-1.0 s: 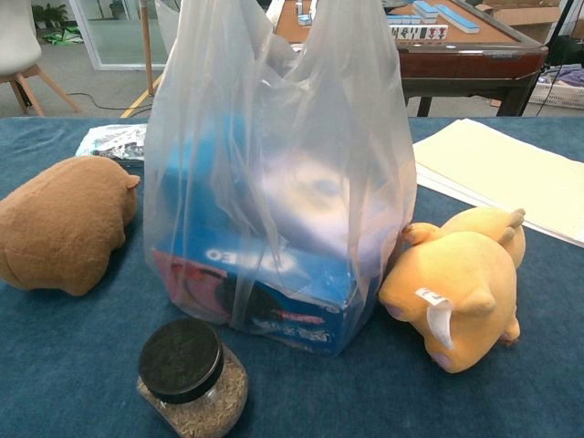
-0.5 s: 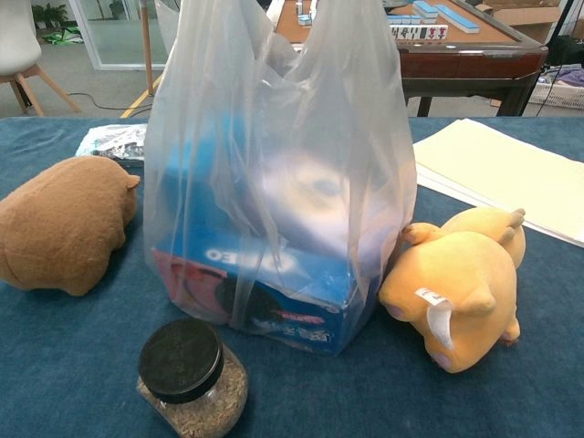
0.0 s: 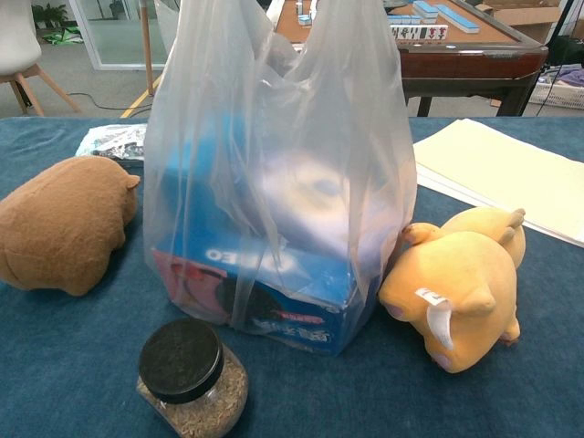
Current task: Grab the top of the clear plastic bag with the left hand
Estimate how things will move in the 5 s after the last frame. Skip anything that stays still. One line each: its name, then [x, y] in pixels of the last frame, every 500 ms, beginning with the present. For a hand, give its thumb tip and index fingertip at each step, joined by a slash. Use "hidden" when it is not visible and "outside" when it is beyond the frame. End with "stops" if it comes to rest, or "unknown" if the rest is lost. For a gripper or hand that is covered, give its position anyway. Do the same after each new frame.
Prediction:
clear plastic bag with snack boxes: [278, 178] [278, 178] [277, 177] [277, 177] [282, 178] [285, 180] [293, 183] [295, 183] [315, 187] [290, 144] [235, 73]
yellow plush toy: [456, 284] [456, 284] [456, 284] [456, 284] [456, 284] [456, 284] [456, 284] [458, 285] [504, 298] [479, 295] [415, 279]
black five-fingered robot hand: outside [27, 0]/[71, 7] [119, 0]/[178, 5] [173, 0]/[233, 0] [260, 0]/[324, 6] [328, 0]/[398, 5] [379, 0]/[449, 16] [373, 0]/[418, 6] outside outside outside

